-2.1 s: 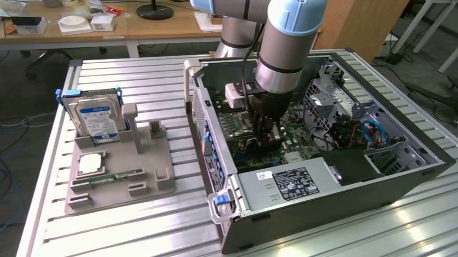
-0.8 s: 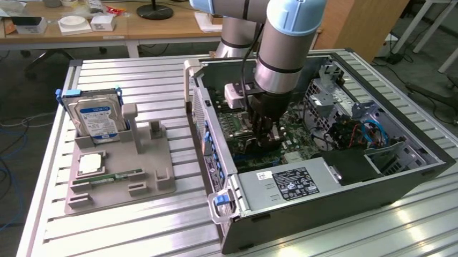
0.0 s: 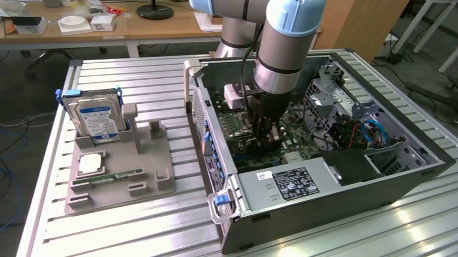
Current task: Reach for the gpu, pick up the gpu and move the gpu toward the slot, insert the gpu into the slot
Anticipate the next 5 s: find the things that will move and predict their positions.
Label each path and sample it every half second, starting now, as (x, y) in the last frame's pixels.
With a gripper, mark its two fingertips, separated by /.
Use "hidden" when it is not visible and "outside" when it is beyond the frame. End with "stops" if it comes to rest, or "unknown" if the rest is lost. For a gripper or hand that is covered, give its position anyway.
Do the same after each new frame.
gripper: (255, 143)/(257, 149) (255, 143)/(257, 149) (254, 144)/(257, 150) (254, 144)/(256, 150) (254, 144)/(256, 150) (253, 143)/(257, 150) (254, 140)/(258, 148) (255, 137)/(259, 145) (256, 135)/(260, 142) (257, 134)/(261, 142) (258, 137)/(259, 138)

